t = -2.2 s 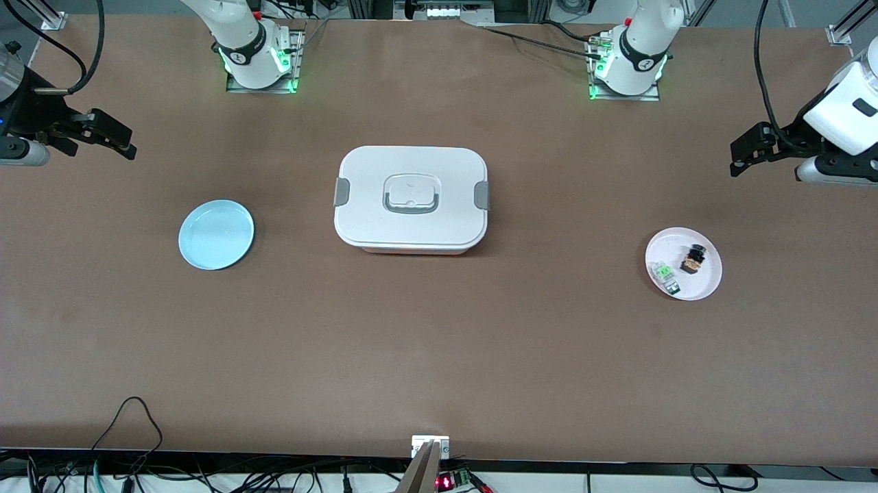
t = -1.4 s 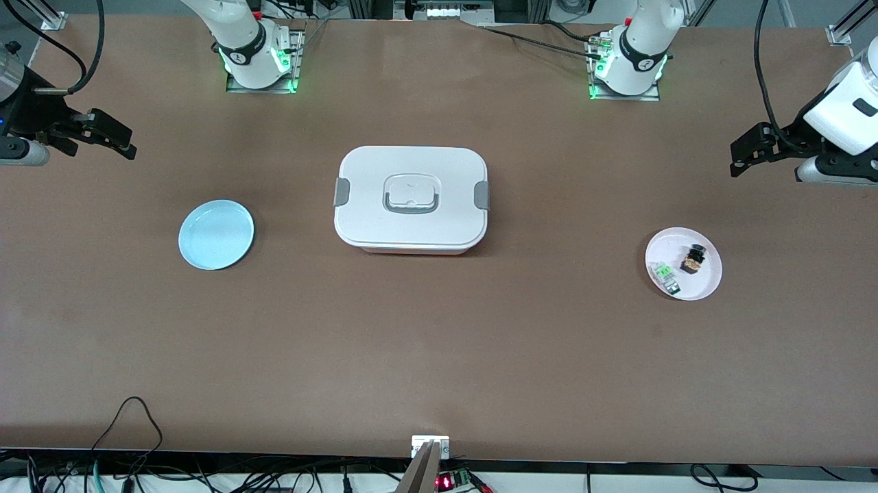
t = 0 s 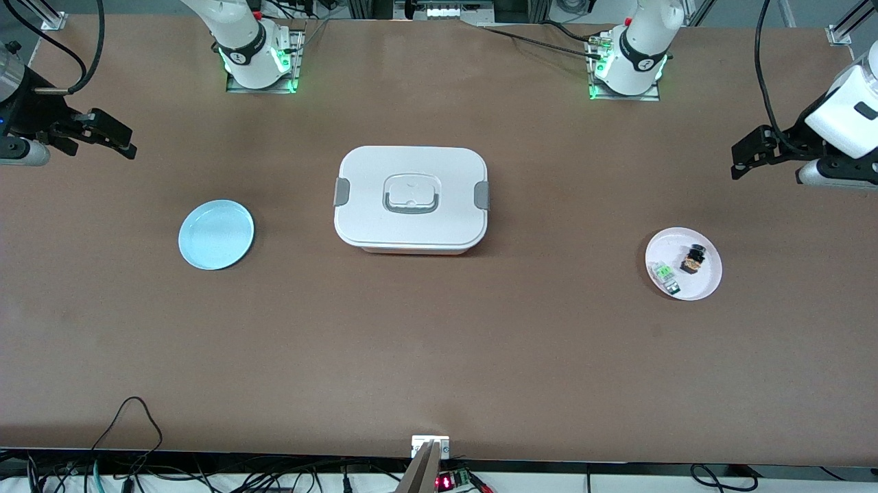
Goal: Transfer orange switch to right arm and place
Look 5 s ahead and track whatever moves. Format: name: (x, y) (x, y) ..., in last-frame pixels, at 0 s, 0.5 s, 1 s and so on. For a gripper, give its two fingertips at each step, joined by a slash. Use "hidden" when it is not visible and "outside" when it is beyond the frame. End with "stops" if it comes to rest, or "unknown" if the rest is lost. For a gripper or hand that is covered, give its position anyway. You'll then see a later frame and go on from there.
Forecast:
robot's left gripper: (735, 175)/(794, 179) (719, 204)/(773, 207) (698, 210)/(746, 219) (702, 218)/(738, 244) (700, 224)/(719, 259) (694, 241)/(694, 277) (705, 245)/(697, 278) stops

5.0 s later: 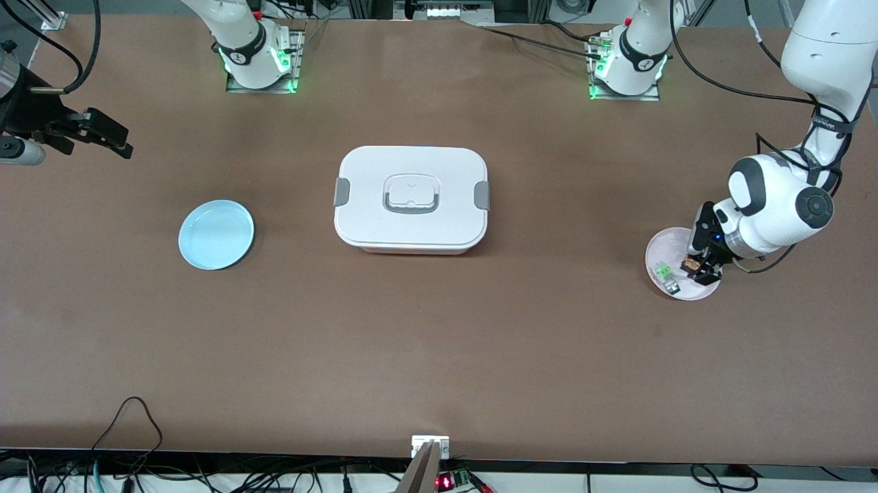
orange and black switch: (693, 259) (696, 262) (626, 246) (544, 227) (464, 195) (390, 147) (379, 140) stops
robot's left gripper: (699, 248)/(691, 277) (697, 254)/(691, 277) (695, 256)/(696, 283) (567, 232)/(574, 262) (437, 174)/(444, 209) (380, 128)/(386, 168) (372, 121)/(378, 162) stops
robot's right gripper: (70, 149)/(124, 153) (70, 149)/(124, 153) (70, 149)/(124, 153) (70, 149)/(124, 153) (155, 146)/(195, 140) (232, 139)/(253, 127) (283, 143)/(284, 143) (335, 146)/(332, 154) (369, 138)/(369, 146) (384, 132)/(385, 137) (387, 132)/(387, 135)

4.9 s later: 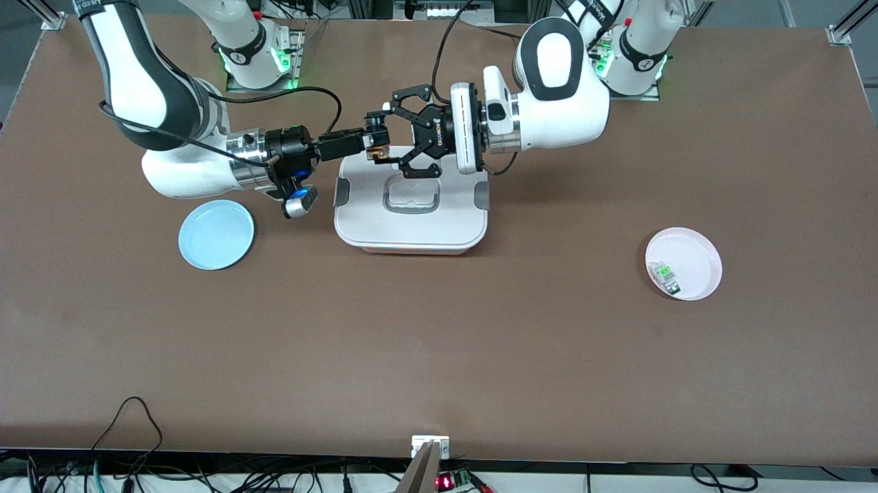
orange and black switch: (376, 137) (375, 138) (362, 144) (319, 163) (258, 191) (219, 215) (213, 236) (217, 244) stops
robot's left gripper: (367, 117)/(374, 159) (369, 112)/(377, 163) (393, 137)/(405, 191) (532, 237)/(552, 287) (661, 234)/(681, 286) (730, 233)/(768, 272) (738, 207)/(790, 232) (734, 171)/(792, 177) (734, 173)/(793, 177) (727, 182)/(786, 187) (728, 188)/(786, 194)
robot's right gripper: (387, 132)/(387, 135) (387, 132)/(387, 135) (375, 141)/(376, 143) (323, 165)/(334, 161) (250, 194)/(266, 183) (202, 228)/(213, 212) (202, 247)/(211, 232) (209, 254)/(216, 240) (202, 261)/(217, 230) (179, 242)/(208, 214) (147, 192)/(190, 177)

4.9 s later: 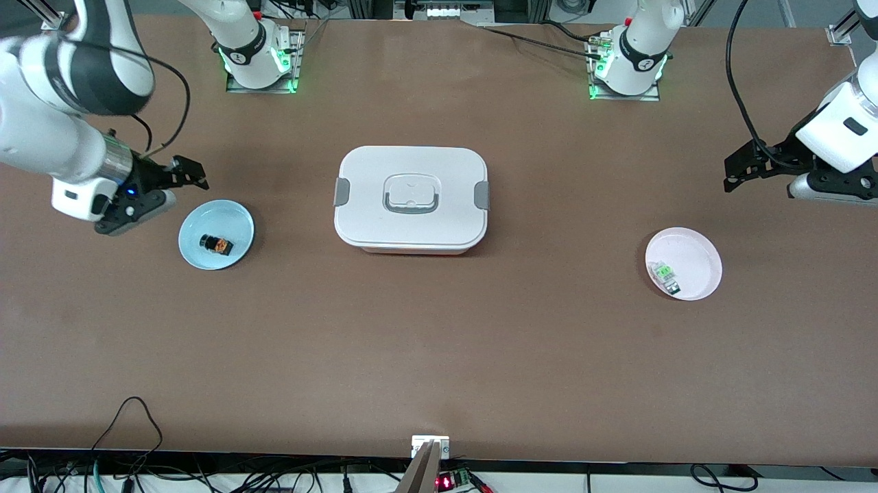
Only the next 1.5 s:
robot's right gripper: (161, 205)/(200, 186) (101, 162)/(152, 157) (86, 139)/(140, 140) (70, 136)/(127, 137)

